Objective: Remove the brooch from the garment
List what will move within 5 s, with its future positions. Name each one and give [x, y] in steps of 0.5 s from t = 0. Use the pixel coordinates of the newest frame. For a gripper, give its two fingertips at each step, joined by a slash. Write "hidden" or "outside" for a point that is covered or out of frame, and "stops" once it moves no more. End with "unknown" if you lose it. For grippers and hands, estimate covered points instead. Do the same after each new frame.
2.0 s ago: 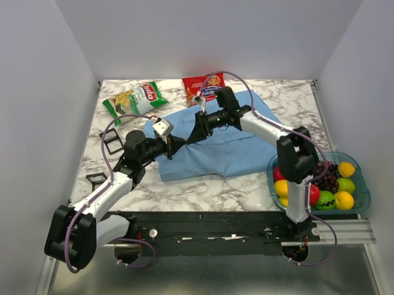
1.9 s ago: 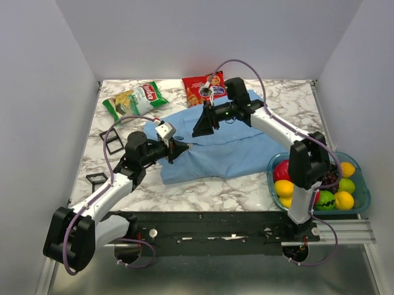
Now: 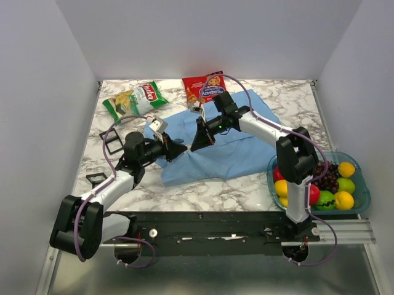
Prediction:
robot's left gripper: [187, 147]/[188, 147] [187, 147]/[189, 148] [187, 148]/[188, 149] [186, 148]/[187, 148] [182, 146]/[187, 150] [171, 140]/[179, 146] [175, 140]/[181, 146] [180, 143]/[184, 146] [181, 143]/[185, 145] [182, 142]/[185, 143] [181, 140]/[185, 140]

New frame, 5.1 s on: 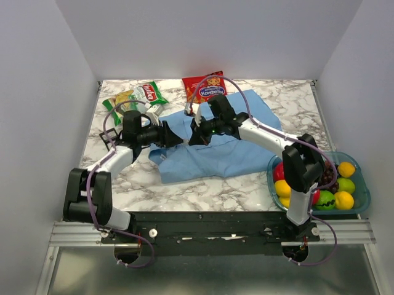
round silver brooch: [186, 142] [180, 140] [175, 138] [173, 127] [175, 112] [190, 114] [195, 112] [197, 116] stops
robot's left gripper: [178, 138]/[183, 140] [170, 138]/[176, 143] [163, 139]/[170, 144] [161, 140]/[169, 145] [158, 126]/[167, 133] [164, 101]/[171, 110] [187, 111]/[192, 120] [191, 111]/[194, 116] [195, 114]/[196, 116] stops
robot's right gripper: [189, 143]/[189, 143] [186, 138]/[186, 138] [181, 136]/[181, 136] [177, 134]/[177, 134] [179, 107]/[179, 107] [201, 122]/[201, 122] [200, 112]/[200, 112] [201, 117]/[201, 117] stops

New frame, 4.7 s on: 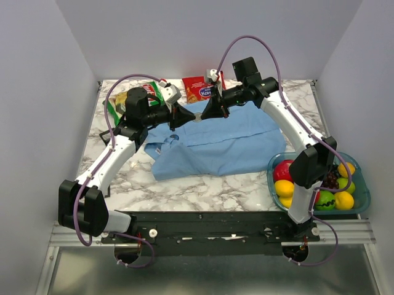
round silver brooch: [198, 117] [197, 116] [197, 116] [198, 114] [198, 112] [198, 112] [197, 112] [196, 110] [195, 109] [197, 109] [198, 106]
robot's left gripper: [196, 116]/[196, 116] [197, 116]/[197, 116] [194, 116]/[194, 116] [195, 114]/[195, 114] [196, 111]/[196, 111] [196, 111]/[196, 111] [196, 111]/[196, 111] [194, 110]/[194, 110] [193, 110]/[193, 110] [195, 106]/[195, 106] [195, 106]/[195, 106]
robot's right gripper: [201, 117]/[201, 117] [202, 120]/[202, 113] [205, 119]/[205, 112] [201, 116]/[201, 113] [200, 115]/[200, 112] [199, 114]/[199, 112] [198, 113]/[198, 112] [197, 111]/[198, 110] [198, 112]/[201, 110] [202, 127]/[204, 120] [200, 120]/[202, 113]

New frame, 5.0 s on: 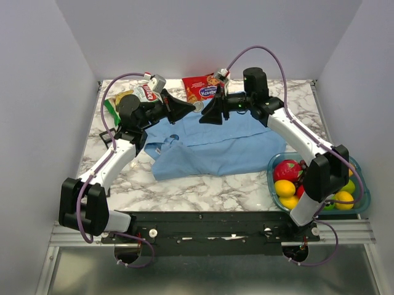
robot's right gripper: [200, 120]/[202, 112] [200, 112]/[201, 108] [200, 110]/[201, 108] [199, 110]/[199, 108] [198, 108]/[199, 107] [198, 109]/[199, 106] [199, 115]/[200, 108] [199, 112]/[200, 108] [198, 109]/[199, 107] stops

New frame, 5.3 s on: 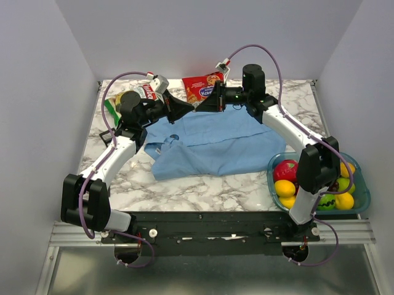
round silver brooch: [196, 106] [196, 107] [196, 107] [188, 108] [175, 109] hidden hidden hidden hidden [114, 146] [114, 146]
robot's left gripper: [195, 107]/[195, 107] [195, 107]/[195, 107] [195, 107]/[195, 107] [193, 109]/[193, 109] [148, 123]/[148, 123] [119, 141]/[119, 141] [113, 138]/[113, 138] [113, 143]/[113, 143] [113, 148]/[116, 151] [128, 143]/[133, 147] [151, 129]/[165, 126]
robot's right gripper: [197, 108]/[198, 107] [198, 108]/[198, 107] [198, 108]/[199, 107] [207, 107]/[209, 102] [216, 117]/[221, 105] [218, 123]/[224, 112] [219, 126]/[226, 114] [219, 127]/[225, 115] [218, 127]/[225, 116] [221, 132]/[227, 118] [211, 145]/[213, 130]

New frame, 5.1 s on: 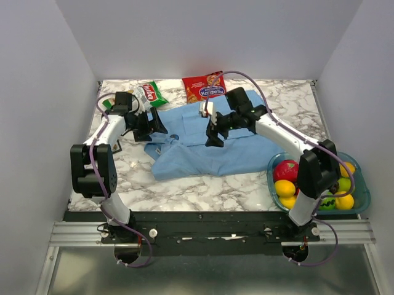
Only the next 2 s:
light blue shirt: [216, 137] [215, 139] [212, 145] stops
robot's left gripper: [153, 138]/[167, 132] [161, 142]/[171, 131] [156, 158]/[165, 145] [162, 147]/[167, 140] [164, 141]/[164, 141]
robot's right gripper: [205, 145]/[206, 130] [181, 177]/[179, 171] [188, 170]/[186, 158] [195, 163]/[194, 151] [202, 147]/[203, 140]

